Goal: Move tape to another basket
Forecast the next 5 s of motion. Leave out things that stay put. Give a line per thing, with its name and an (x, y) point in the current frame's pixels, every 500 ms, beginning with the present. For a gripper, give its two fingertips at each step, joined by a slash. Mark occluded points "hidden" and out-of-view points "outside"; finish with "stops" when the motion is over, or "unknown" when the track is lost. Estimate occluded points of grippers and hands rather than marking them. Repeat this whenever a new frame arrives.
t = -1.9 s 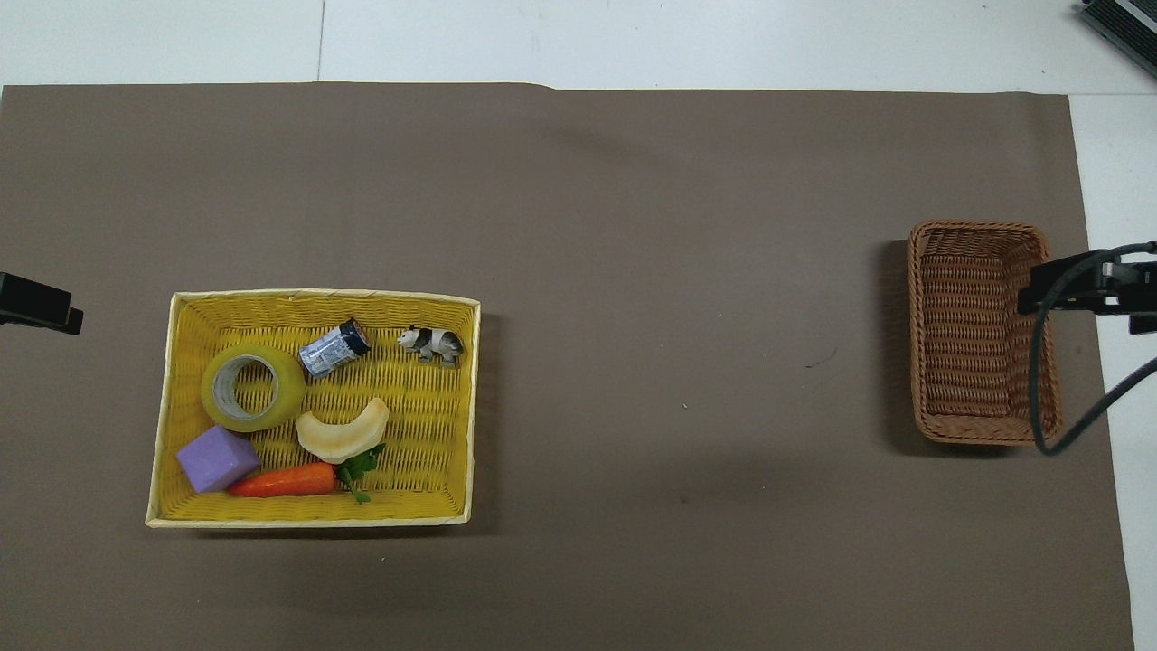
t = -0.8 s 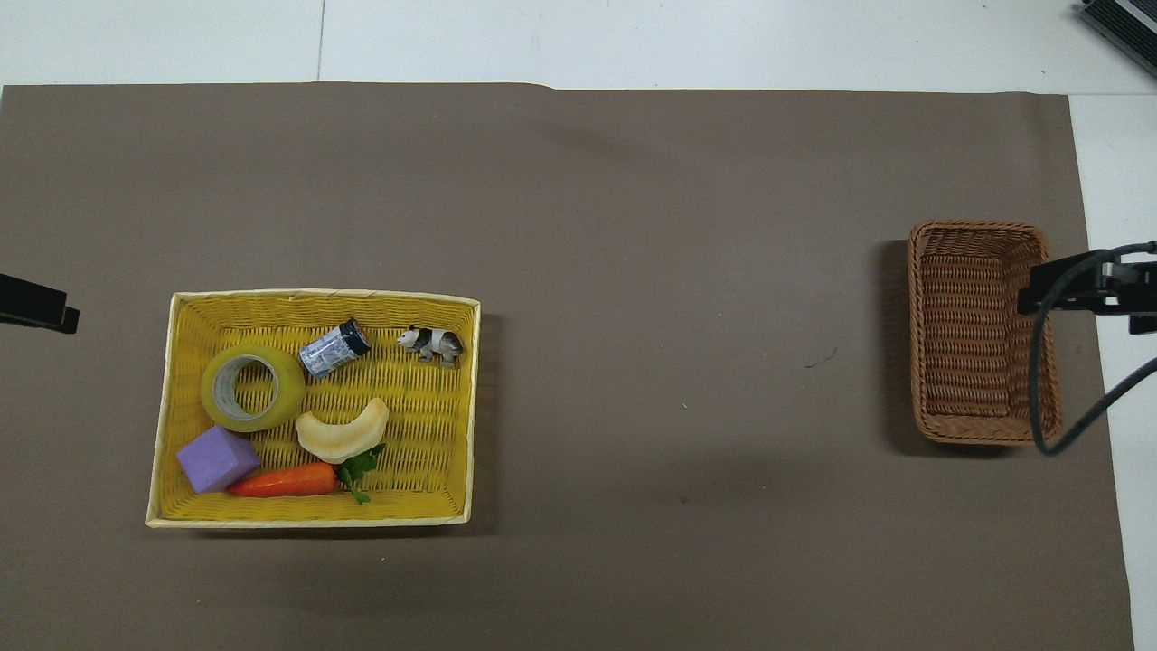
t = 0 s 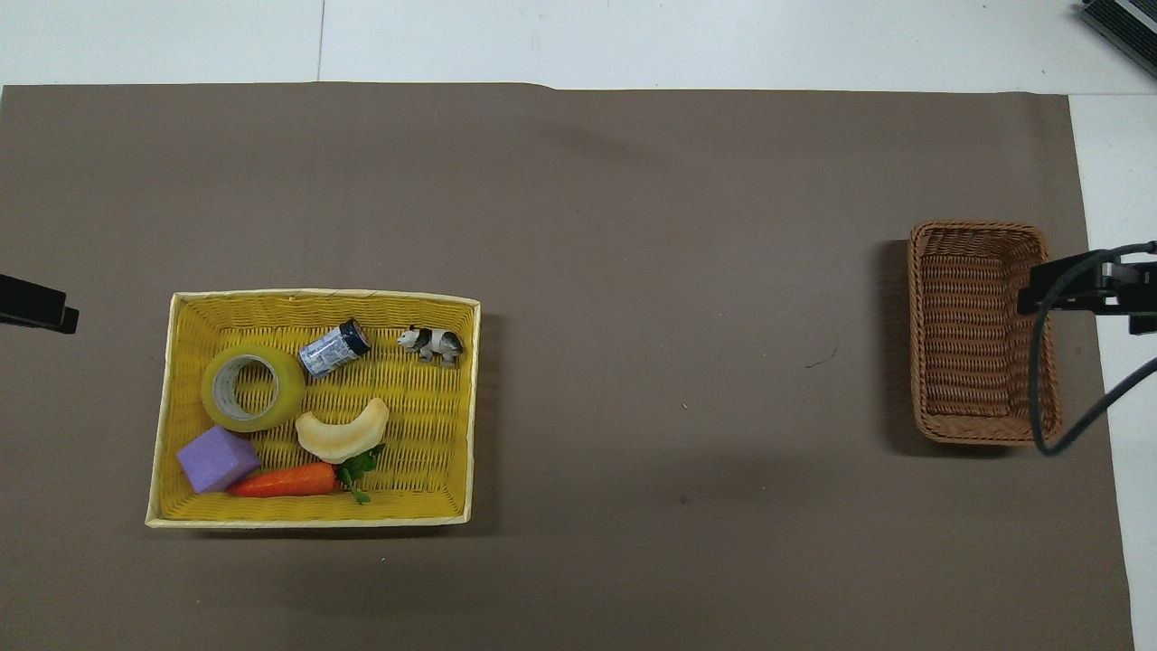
robot's left gripper: (61, 320)/outside (61, 320)/outside (61, 320)/outside (61, 320)/outside (67, 323)/outside (131, 321)/(44, 320) (174, 334)/(96, 333) (226, 351)/(156, 348) (251, 353)/(184, 348) (257, 359)/(191, 353) (253, 358)/(201, 352)
robot's right gripper: (1131, 321)/(1027, 302) (1131, 321)/(1027, 302) (1131, 321)/(1027, 302) (1131, 321)/(1027, 302) (1131, 321)/(1027, 302) (1131, 321)/(1027, 302) (1131, 321)/(1027, 302) (1134, 321)/(1029, 302) (1140, 321)/(1036, 302) outside/(1062, 301) outside/(1060, 301)

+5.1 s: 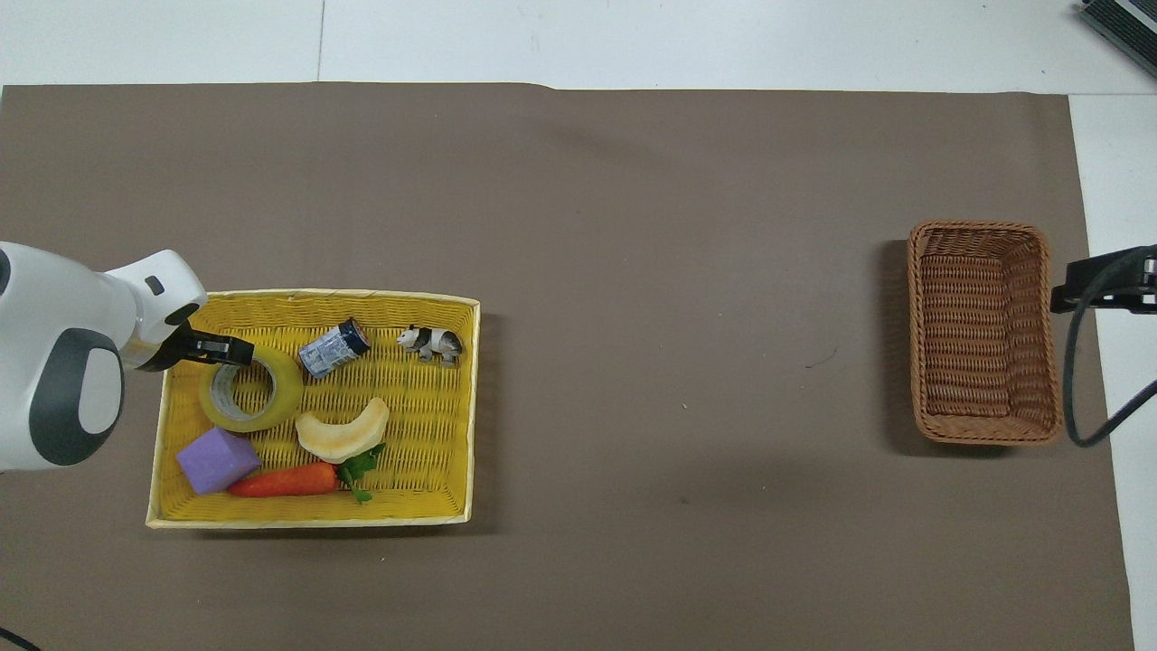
yellow tape roll: (253, 387) (253, 387) (253, 387) (253, 387) (237, 367) (204, 329) (302, 331) (431, 344) (525, 354) (562, 360) (603, 354)
robot's left gripper: (245, 356)/(191, 350) (231, 372)/(182, 367) (230, 384)/(182, 381) (226, 385)/(206, 384) (205, 368)/(190, 368) (171, 332)/(154, 332) (260, 333)/(246, 334) (405, 348)/(390, 349) (496, 353)/(481, 355) (530, 362)/(515, 364) (552, 359)/(525, 362)
robot's right gripper: outside/(1060, 301) outside/(1060, 301) outside/(1058, 301) outside/(1058, 301) outside/(1057, 301) (1102, 309)/(999, 294) (904, 316)/(814, 314) (731, 321)/(651, 323) (627, 359)/(552, 358) (617, 359)/(559, 358) (620, 355)/(608, 354)

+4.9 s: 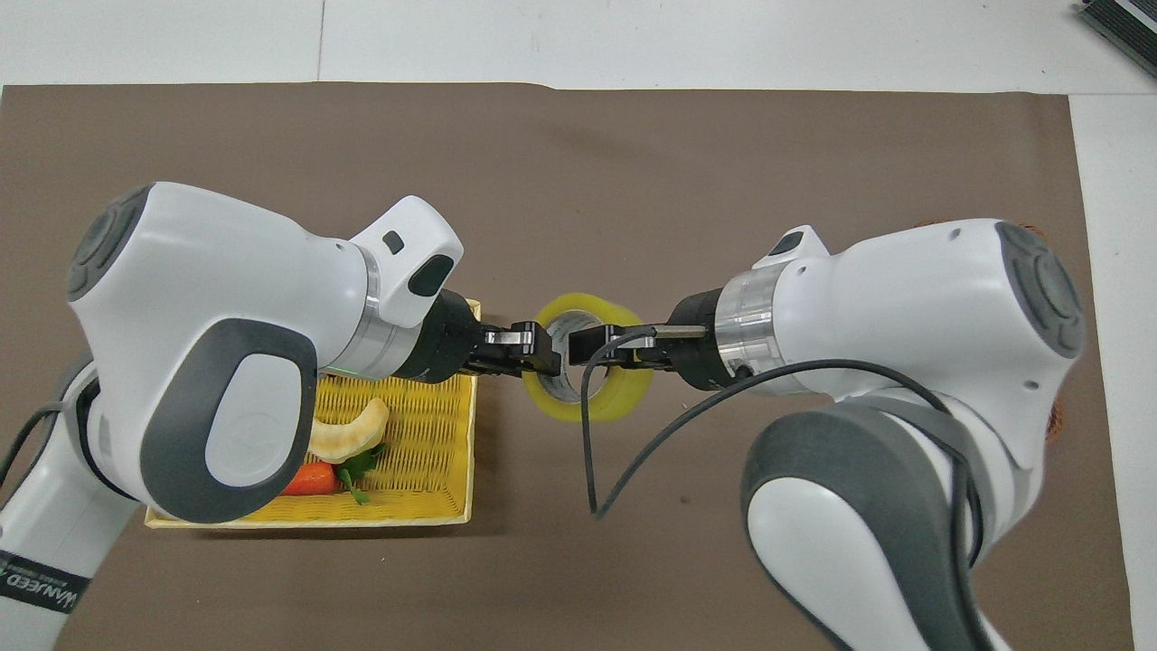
yellow tape roll: (588, 358) (700, 327) (857, 318) (962, 320) (992, 316) (985, 327) stops
robot's left gripper: (546, 361)/(527, 364) (592, 330)/(518, 360) (591, 313)/(516, 351) (418, 295)/(340, 327) (230, 286)/(144, 296) (94, 307)/outside (92, 312)/outside (93, 313)/outside (111, 315)/(7, 305) (84, 314)/outside (91, 312)/outside
robot's right gripper: (609, 357)/(594, 356) (712, 331)/(712, 331) (864, 320)/(864, 320) (964, 325)/(964, 325) (994, 320)/(994, 320) (984, 328)/(984, 328) (985, 332)/(975, 330) (1028, 298)/(995, 288) (1104, 234)/(1047, 228) (1068, 224)/(991, 211) (1112, 289)/(1018, 266)

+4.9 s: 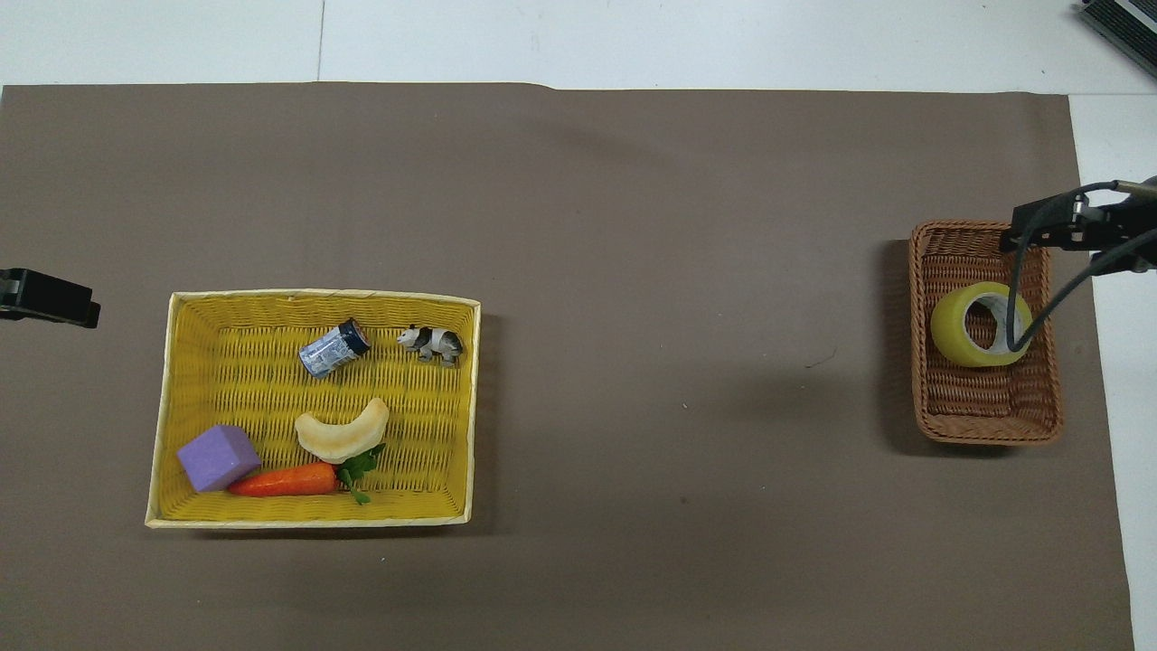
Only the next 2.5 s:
robot's right gripper: (1096, 267)/(1009, 246) (1133, 335)/(1035, 310) outside/(1055, 305) outside/(1057, 322) outside/(1062, 326) outside/(1063, 330)

